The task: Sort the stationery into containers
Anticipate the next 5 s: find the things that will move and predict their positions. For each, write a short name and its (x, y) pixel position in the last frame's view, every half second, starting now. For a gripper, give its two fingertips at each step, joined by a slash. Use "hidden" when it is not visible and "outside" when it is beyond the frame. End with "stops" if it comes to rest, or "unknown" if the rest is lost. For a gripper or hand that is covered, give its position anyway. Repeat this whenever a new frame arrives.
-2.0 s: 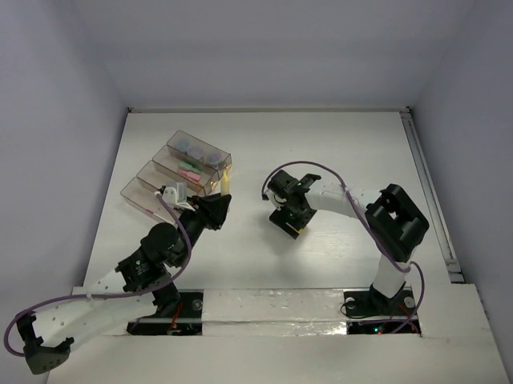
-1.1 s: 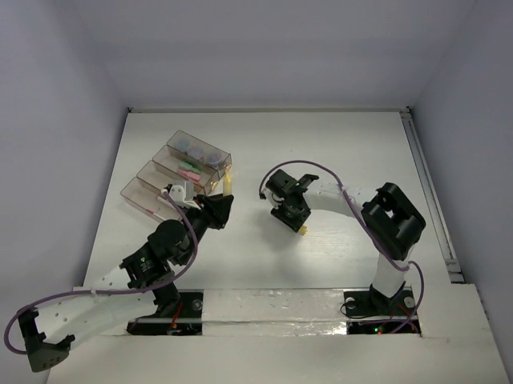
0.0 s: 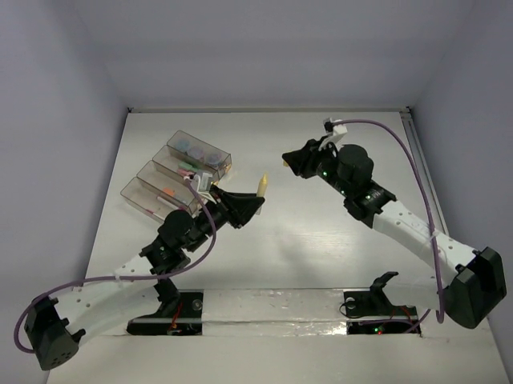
yellow highlighter: (261, 194) (265, 194) (271, 196) (271, 196) (270, 194) (270, 194) (271, 195) (270, 194) (268, 193) (266, 195) (264, 198)
yellow highlighter cap: (286, 162) (286, 155) (280, 161) (279, 162) (279, 163) (278, 165) (278, 166) (276, 169) (273, 172) (272, 174) (271, 176)
robot's left gripper: (259, 194)/(262, 196) (268, 196)/(269, 198) (271, 197)/(272, 199) (270, 194)/(271, 196) (269, 193)/(269, 195) (270, 194)/(271, 196) (270, 194)/(271, 196) (268, 193)/(269, 195) (266, 192)/(268, 194) (264, 193)/(266, 196) (264, 196)/(264, 199)
robot's right gripper: (285, 153)/(291, 151) (283, 148)/(285, 147) (280, 154)/(280, 152) (280, 157)/(279, 155) (280, 157)/(280, 155) (281, 155)/(280, 154) (280, 156)/(279, 155) (276, 164)/(275, 162) (271, 168)/(271, 166) (269, 172)/(270, 169) (269, 176)/(267, 172)

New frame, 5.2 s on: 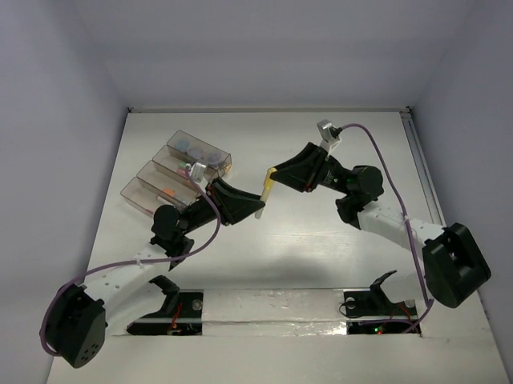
yellow highlighter: (264, 199) (263, 197) (258, 197) (259, 200) (266, 257) (271, 292) (271, 292) (271, 292) (271, 292) (272, 288) hidden
yellow highlighter cap: (270, 177) (264, 177) (262, 177) (264, 183) (260, 206) (275, 209) (307, 194) (318, 195) stops
robot's left gripper: (263, 196)/(263, 199) (262, 197)/(263, 200) (257, 194)/(258, 197) (257, 192)/(257, 195) (238, 170)/(238, 171) (239, 182)/(240, 183) (270, 237)/(282, 247) (274, 272)/(281, 286) (270, 292)/(271, 293) (272, 298)/(273, 298) (273, 264)/(274, 264)
robot's right gripper: (270, 176)/(268, 173) (260, 177)/(261, 173) (259, 179)/(261, 175) (261, 187)/(262, 182) (255, 227)/(256, 223) (265, 214)/(268, 210) (306, 193)/(311, 191) (318, 193)/(323, 191) stops

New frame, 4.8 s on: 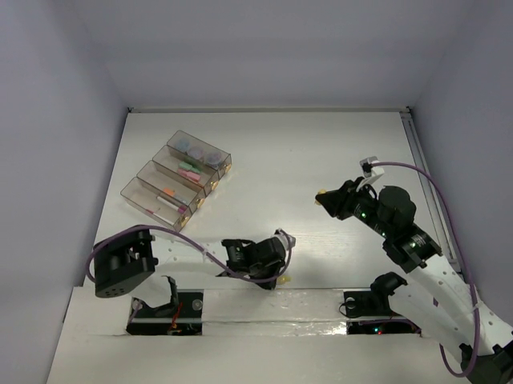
yellow highlighter: (273, 277) hidden (265, 262) hidden hidden hidden hidden hidden (275, 212) stops
yellow highlighter cap: (320, 197) (319, 197) (317, 197) (313, 199) (310, 202) (309, 203) (309, 205) (300, 195) (288, 184) (278, 177) (278, 176)
robot's left gripper: (273, 285)/(275, 285) (274, 254)/(276, 255) (256, 259)/(271, 262) (259, 266)/(272, 267) (263, 263)/(275, 265) (265, 259)/(271, 260) (266, 258)/(272, 260) (274, 239)/(279, 240) (272, 215)/(275, 216) (274, 211)/(276, 213) (277, 219)/(278, 221)
robot's right gripper: (316, 196)/(321, 194) (316, 195)/(320, 194) (313, 195)/(318, 194) (308, 201)/(312, 199) (306, 202)/(310, 200) (305, 204)/(309, 201) (305, 204)/(309, 201) (301, 199)/(304, 197) (288, 179)/(290, 178) (276, 174)/(277, 172) (278, 171)/(278, 170)

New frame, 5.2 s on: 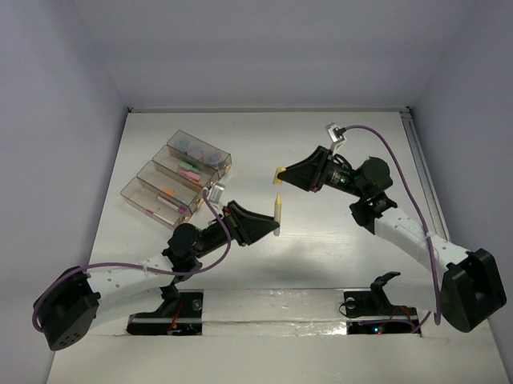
yellow highlighter cap: (279, 176) (279, 181) (279, 181) (278, 181) (278, 182) (278, 185) (279, 189) (280, 191) (279, 193) (276, 196) (275, 196)
robot's right gripper: (278, 172)/(279, 170) (278, 177)/(278, 175) (277, 177)/(277, 175) (277, 178)/(277, 176) (278, 178)/(278, 176) (277, 181)/(277, 179) (276, 188)/(276, 186) (280, 191)/(280, 189) (275, 191)/(277, 190) (273, 197)/(275, 195) (272, 199)/(274, 197)

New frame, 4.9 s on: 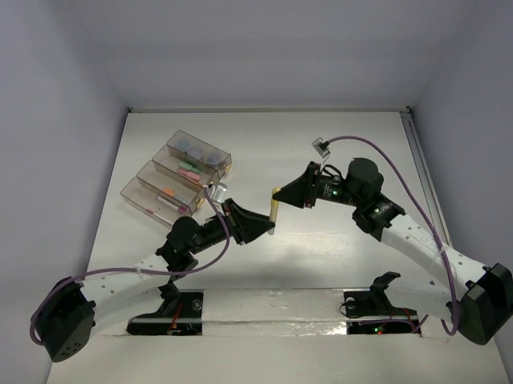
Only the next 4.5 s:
yellow highlighter: (273, 214) (273, 210) (269, 200) (257, 178) (207, 162) (173, 171) (168, 176) (184, 187) stops
yellow highlighter cap: (275, 197) (273, 195) (266, 185) (252, 162) (199, 154) (165, 165) (159, 170) hidden hidden (174, 182)
robot's left gripper: (271, 217)/(273, 219) (272, 212)/(273, 215) (274, 211)/(276, 214) (260, 182)/(261, 184) (212, 172)/(216, 170) (176, 180)/(179, 176) (173, 185)/(176, 181) (167, 191)/(178, 175) (154, 176)/(170, 155) (139, 167)/(163, 154)
robot's right gripper: (273, 199)/(275, 196) (270, 198)/(272, 195) (272, 197)/(273, 194) (266, 207)/(277, 198) (285, 199)/(296, 191) (284, 212)/(300, 203) (285, 213)/(302, 203) (288, 212)/(305, 202) (292, 209)/(313, 200) (332, 183)/(357, 182)

